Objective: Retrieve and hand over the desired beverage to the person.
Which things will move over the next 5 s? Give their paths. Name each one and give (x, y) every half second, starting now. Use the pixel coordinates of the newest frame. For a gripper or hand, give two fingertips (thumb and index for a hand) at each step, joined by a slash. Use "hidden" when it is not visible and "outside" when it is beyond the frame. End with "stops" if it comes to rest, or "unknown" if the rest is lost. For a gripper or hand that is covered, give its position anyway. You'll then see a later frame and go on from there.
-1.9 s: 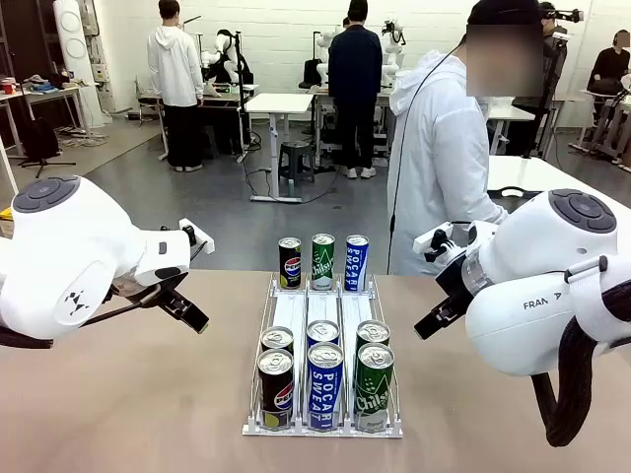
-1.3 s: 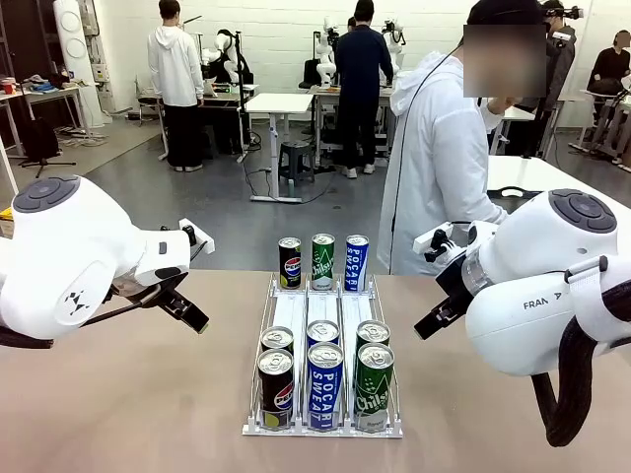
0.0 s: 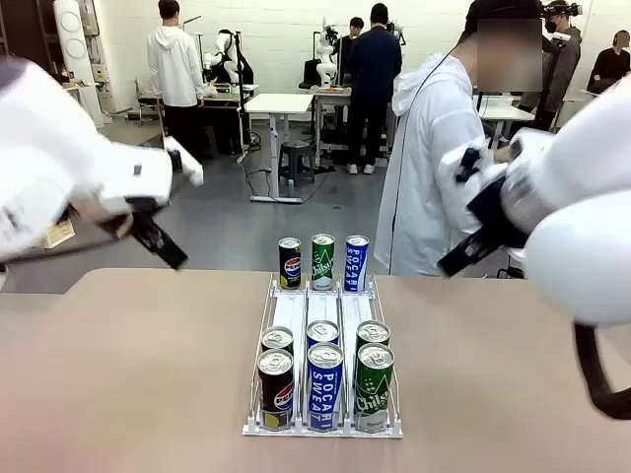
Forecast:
black serving tray: hidden (545, 210) (536, 202) (504, 195) (476, 195) (404, 195) (348, 194) (329, 194) (327, 196) (318, 198) (314, 201)
hand on the left: outside (571, 229)/(565, 235) (556, 217)/(551, 224) (496, 206)/(499, 213) (431, 195)/(437, 207) (348, 189)/(347, 199) (286, 181)/(281, 192) (270, 174)/(262, 187) (259, 176)/(253, 190) (238, 182)/(234, 196) (234, 185)/(229, 199)
hand on the right: outside outside outside (506, 169)/(501, 176) (508, 175)/(502, 185) (457, 180)/(454, 191) (417, 185)/(415, 197) (407, 188)/(404, 201) (408, 187)/(405, 202) (400, 183)/(397, 199) (395, 186)/(392, 201)
robot's left gripper: (182, 267)/(151, 237) (169, 188)/(132, 152) (173, 194)/(141, 165) (32, 143)/(40, 157) outside stops
robot's right gripper: (480, 249)/(440, 273) (539, 168)/(486, 193) (537, 177)/(489, 196) outside outside/(629, 154) outside stops

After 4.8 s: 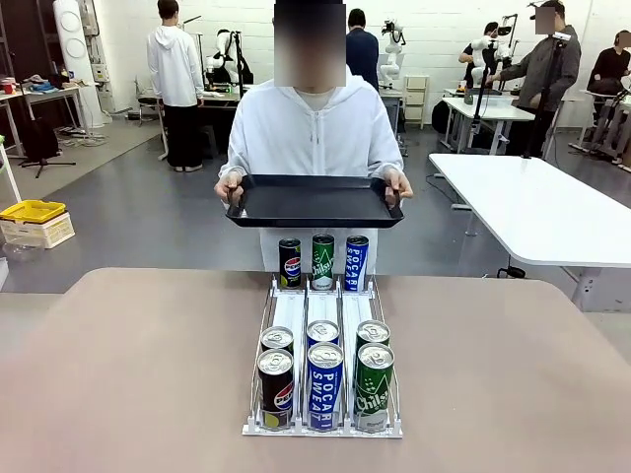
green Chilsung can: (322, 262) (322, 262) (322, 262) (322, 262) (323, 256) (325, 222) (327, 189) (327, 185) (325, 225) (322, 257) (321, 261)
hand on the left: (234, 185)/(228, 199) (235, 184)/(230, 199) (250, 177)/(246, 193) (254, 180)/(248, 193) (257, 183)/(250, 192) (257, 184)/(250, 193) (257, 185)/(250, 194) (257, 187)/(250, 196) (257, 188)/(250, 197) (255, 189)/(248, 198) (252, 191)/(246, 200)
hand on the right: (395, 186)/(392, 201) (393, 185)/(390, 201) (395, 183)/(392, 198) (359, 199)/(366, 212) (329, 206)/(345, 218) (325, 179)/(342, 192) (322, 153)/(340, 166) (318, 154)/(337, 168) (316, 196)/(334, 211) (313, 230)/(330, 246) (366, 194)/(375, 203)
robot's right gripper: outside outside outside outside (620, 184)/(609, 161) (607, 187)/(595, 166) stops

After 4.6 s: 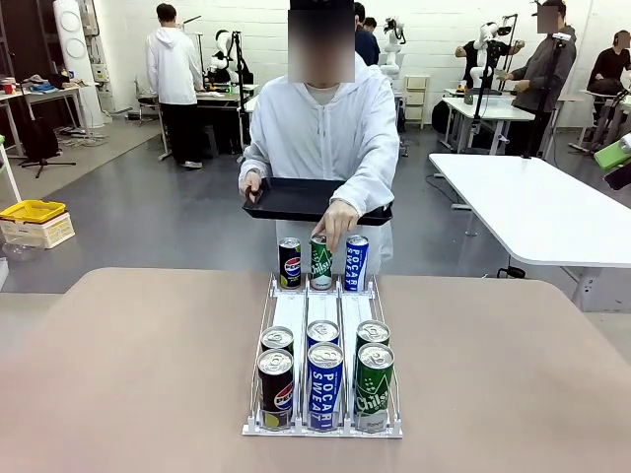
black serving tray: (317, 201) (317, 203) (315, 205) (314, 207) (319, 205) (326, 201) stops
hand on the right: (313, 235)/(329, 250) (380, 183)/(386, 191) (386, 192)/(386, 202) (389, 196)/(385, 208) (392, 192)/(389, 205) (396, 188)/(393, 202) outside outside outside outside outside
robot's right gripper: (610, 187)/(597, 165) (610, 187)/(597, 165) (571, 196)/(545, 173) (461, 253)/(407, 232) (457, 260)/(402, 243) (449, 289)/(390, 277) (422, 355)/(359, 349) (417, 366)/(356, 361) (412, 369)/(352, 363) (412, 373)/(354, 367) (403, 375)/(352, 369)

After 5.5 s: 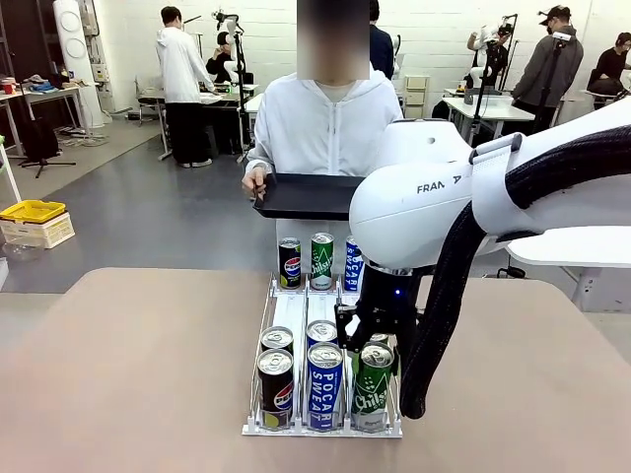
black serving tray: (328, 198) (328, 196) (327, 194) (326, 191) (324, 201) (324, 225) (320, 236) stops
green Chilsung can: (373, 387) (371, 315) (369, 242) (362, 177) (350, 150) (344, 152) (344, 156) (344, 156) (344, 156) (348, 172) (350, 188)
green Chilsung can: (371, 362) (372, 371) (373, 381) (374, 387) stops
hand on the left: (260, 183)/(256, 195) (260, 179)/(256, 191) (260, 175)/(255, 188) (258, 170)/(253, 185) (251, 174)/(243, 196) (242, 190)/(230, 218) (234, 204)/(223, 235) (233, 205)/(221, 236) (234, 200)/(222, 232) (236, 199)/(225, 229) (236, 199)/(226, 226)
hand on the right: outside outside outside outside (408, 177)/(407, 201) (413, 192)/(419, 225) (407, 200)/(419, 236) (404, 201)/(418, 237) (406, 202)/(420, 237) stops
robot's right gripper: (392, 375)/(355, 372) (390, 372)/(355, 369) (397, 301)/(353, 297) (387, 145)/(344, 136) (369, 146)/(336, 140) (364, 138)/(331, 130) (364, 142)/(331, 135) (364, 142)/(331, 135) (364, 142)/(331, 135) (366, 153)/(333, 147) (366, 172)/(335, 167)

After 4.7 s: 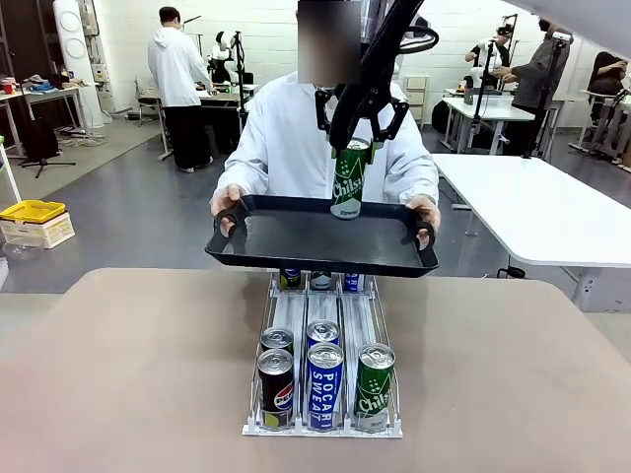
black serving tray: (322, 236) (321, 235) (321, 232) (321, 233) (321, 235) (321, 234) (321, 217) (322, 193) (320, 191) (319, 198) (317, 201)
green Chilsung can: (350, 178) (350, 195) (360, 200) (365, 207) (370, 214) (370, 213) (368, 196) (364, 175) (357, 177) (354, 183) (351, 183)
hand on the left: (237, 198)/(226, 228) (236, 199)/(226, 226) (234, 205)/(226, 224) (233, 207)/(227, 227) (233, 210)/(228, 230) (232, 209)/(228, 228) (235, 193)/(231, 211) (244, 172)/(240, 189) (252, 174)/(248, 188) (254, 188)/(248, 198) (256, 199)/(247, 203)
hand on the right: (409, 205)/(423, 239) (408, 205)/(422, 237) (408, 203)/(422, 233) (407, 206)/(420, 234) (406, 210)/(419, 236) (405, 209)/(418, 234) (406, 197)/(414, 219) (405, 180)/(405, 197) (395, 180)/(393, 195) (391, 186)/(389, 199) (386, 189)/(385, 201)
robot's right gripper: (368, 163)/(336, 158) (367, 179)/(337, 174) (377, 185)/(347, 181) (384, 193)/(355, 190) (393, 195)/(351, 191) (397, 193)/(349, 189) (401, 159)/(350, 153) (431, 57)/(373, 45) (525, 122)/(465, 107) (564, 207)/(503, 200) (562, 204)/(500, 196)

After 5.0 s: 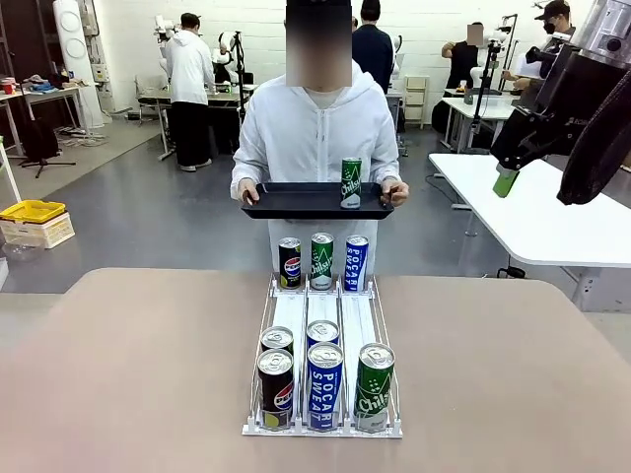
blue Pocari Sweat can: (356, 264) (356, 264) (356, 264) (356, 264) (358, 224) (363, 177) (365, 166) (362, 192) (356, 248) (355, 265) (355, 265)
hand on the right: (386, 189)/(385, 201) (396, 189)/(403, 198) (347, 231)/(373, 246) (348, 235)/(369, 252) (348, 195)/(372, 213) (354, 144)/(379, 163) (357, 132)/(381, 152) (353, 160)/(378, 179) (347, 221)/(371, 237) (360, 220)/(382, 242) (384, 194)/(402, 222)
robot's right gripper: (562, 204)/(500, 196) (563, 202)/(502, 195) outside outside outside stops

